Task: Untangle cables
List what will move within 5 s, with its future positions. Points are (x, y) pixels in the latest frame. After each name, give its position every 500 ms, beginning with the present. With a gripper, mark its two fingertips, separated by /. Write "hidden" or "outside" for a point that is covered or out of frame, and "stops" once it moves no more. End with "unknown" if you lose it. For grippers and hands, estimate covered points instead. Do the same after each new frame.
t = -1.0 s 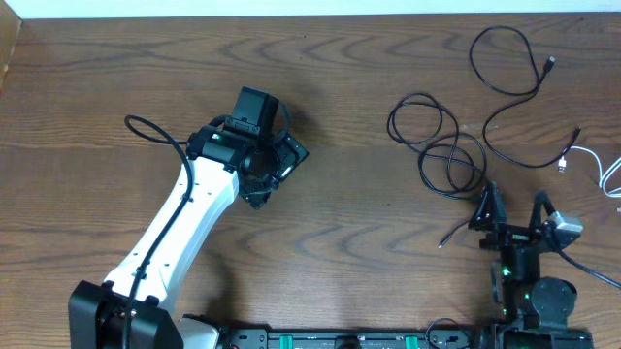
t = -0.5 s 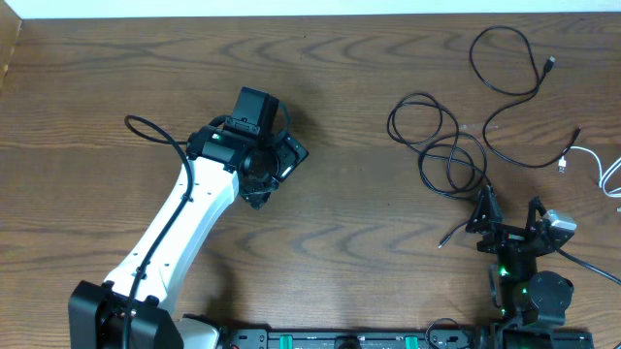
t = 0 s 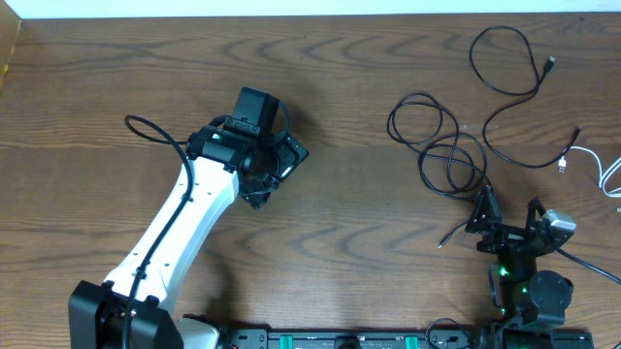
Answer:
robot's left gripper: (270, 189)/(301, 157) (258, 188)/(292, 159) (204, 154)/(255, 151) (129, 176)/(186, 161) (140, 202)/(190, 187) (161, 215)/(205, 201) (160, 203)/(204, 191) (161, 203)/(207, 193) stops

